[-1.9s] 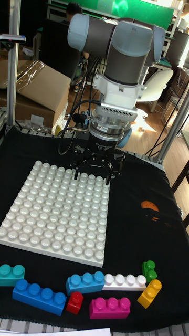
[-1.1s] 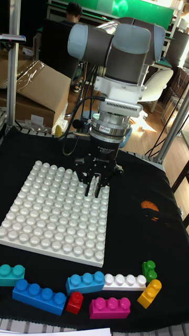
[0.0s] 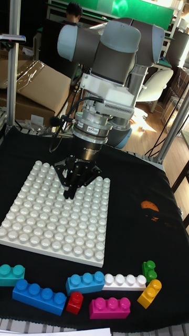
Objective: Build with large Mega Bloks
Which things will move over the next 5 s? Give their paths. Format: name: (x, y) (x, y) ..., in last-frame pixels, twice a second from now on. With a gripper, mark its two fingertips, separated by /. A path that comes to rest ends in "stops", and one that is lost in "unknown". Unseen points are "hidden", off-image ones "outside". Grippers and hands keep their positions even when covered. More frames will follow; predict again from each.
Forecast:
black two-finger gripper: (66, 199)/(71, 199) (72, 198)/(76, 198) (78, 197)/(81, 197) (73, 196)/(80, 195) (45, 207)/(64, 202) (23, 218)/(45, 210) (7, 227)/(30, 218) (1, 237)/(7, 225) (0, 243)/(0, 233) (0, 249)/(0, 238) outside

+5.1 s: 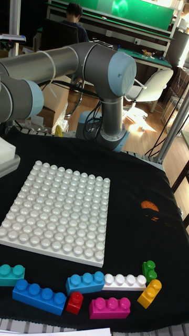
teal four-stud block: (2, 275) (2, 275) (2, 275) (2, 275) (2, 275) (2, 275) (2, 275) (2, 275) (2, 275) (2, 275) (4, 269)

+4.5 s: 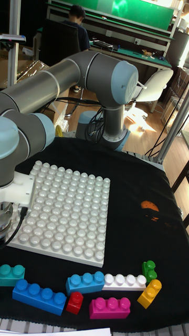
teal four-stud block: (2, 275) (4, 269) (5, 262) (6, 257) (6, 250) (7, 242) (5, 233) (4, 224) (3, 216) (3, 215) (3, 214)
black two-finger gripper: outside outside outside (0, 259)/(1, 248) (0, 246)/(7, 240) (0, 233)/(13, 232) (0, 225)/(13, 225) (0, 217)/(13, 219) (0, 211)/(13, 213) (0, 209)/(12, 211) (0, 207)/(12, 210)

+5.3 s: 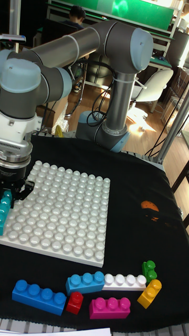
teal four-stud block: (3, 213) (4, 216) (5, 218) (7, 216) (8, 215) (8, 217) (8, 219) (9, 221) (10, 222) (11, 222) (12, 222)
white studded baseplate: (61, 214) (61, 214) (61, 214) (61, 214) (60, 214) (60, 213) (60, 212) (59, 211) (59, 210) (58, 209) (58, 209)
black two-finger gripper: (0, 206)/(12, 208) (1, 210)/(14, 212) (2, 211)/(15, 213) (3, 210)/(17, 212) (5, 209)/(18, 211) (5, 211)/(18, 213) (5, 212)/(18, 215) (5, 214)/(18, 216) (6, 215)/(19, 217) (5, 216)/(21, 217) (2, 216)/(24, 217)

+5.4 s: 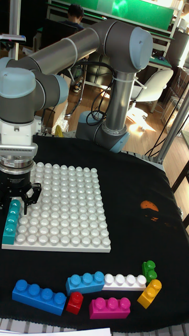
black two-finger gripper: (1, 214)/(25, 214) (5, 212)/(21, 213) (8, 211)/(16, 211) (10, 212)/(13, 212) (10, 216)/(14, 217) (6, 215)/(19, 216) (4, 220)/(21, 220) (5, 233)/(22, 232) (5, 247)/(23, 244) (6, 258)/(26, 251) (7, 270)/(30, 256)

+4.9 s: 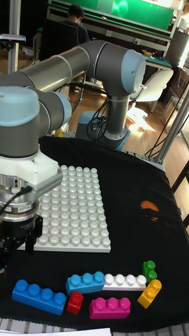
blue four-stud block: (39, 297) (39, 297) (39, 297) (39, 297) (39, 291) (39, 285) (37, 275) (34, 262) (31, 249) (32, 243) (34, 242)
black two-finger gripper: (6, 267)/(30, 255) (13, 280)/(31, 262) (18, 290)/(30, 274) (22, 300)/(29, 288) (23, 291)/(32, 281) (24, 283)/(35, 274) (24, 271)/(37, 265) (24, 258)/(37, 255) (23, 245)/(38, 245) (24, 240)/(40, 240) (27, 239)/(42, 240)

